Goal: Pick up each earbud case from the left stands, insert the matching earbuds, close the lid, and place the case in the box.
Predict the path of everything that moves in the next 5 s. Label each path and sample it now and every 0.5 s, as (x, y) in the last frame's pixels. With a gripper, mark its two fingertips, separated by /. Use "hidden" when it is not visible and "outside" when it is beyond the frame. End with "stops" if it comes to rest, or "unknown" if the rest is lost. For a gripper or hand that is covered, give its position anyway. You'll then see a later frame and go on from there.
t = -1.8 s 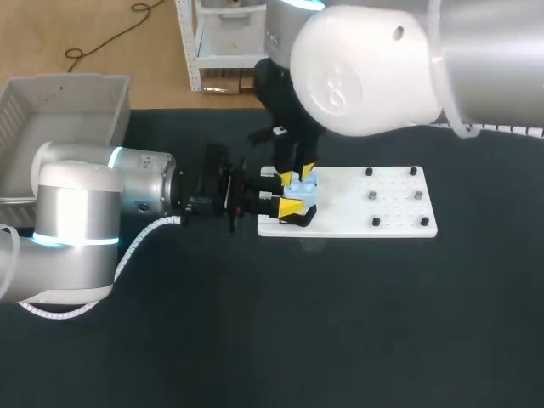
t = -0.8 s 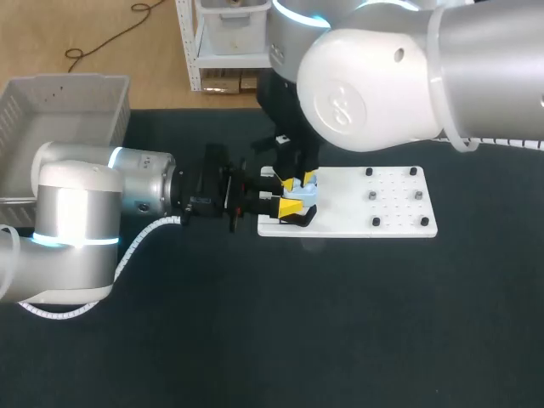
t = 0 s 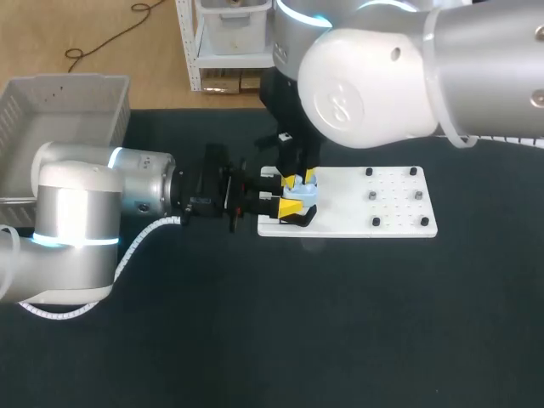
robot's right gripper: (292, 184)/(301, 181) (290, 178)/(299, 175) (285, 186)/(295, 182) (297, 181)/(306, 178) (295, 174)/(303, 170) (293, 180)/(302, 176) (291, 182)/(299, 178) (290, 181)/(299, 177) (290, 183)/(299, 179) stops

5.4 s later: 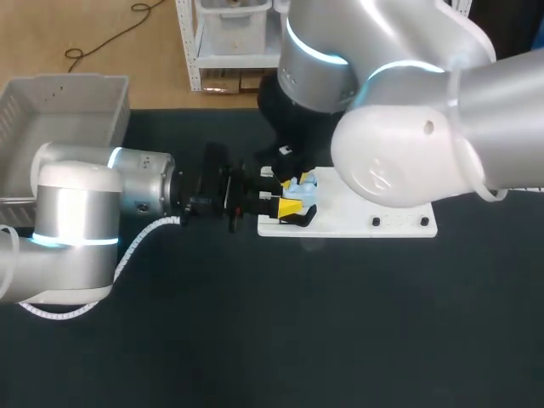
light blue earbud case: (300, 190) (300, 190) (300, 190) (300, 190) (300, 190) (300, 191) (300, 192) (298, 191) (276, 172) (206, 127) (134, 115)
robot's left gripper: (302, 191)/(301, 202) (301, 192)/(301, 203) (302, 191)/(301, 202) (302, 192)/(301, 203) (302, 192)/(301, 203) (302, 192)/(301, 203) (302, 192)/(301, 203) (302, 192)/(301, 203) (283, 172)/(283, 183) (203, 119)/(206, 130) (104, 103)/(111, 113)
robot's right gripper: (287, 185)/(295, 181) (286, 185)/(294, 181) (277, 189)/(300, 178) (289, 173)/(337, 155) (307, 148)/(362, 134) (307, 157)/(358, 145) (303, 174)/(354, 160) (311, 168)/(365, 156) (336, 154)/(392, 138) (351, 158)/(406, 144) (351, 159)/(406, 144)

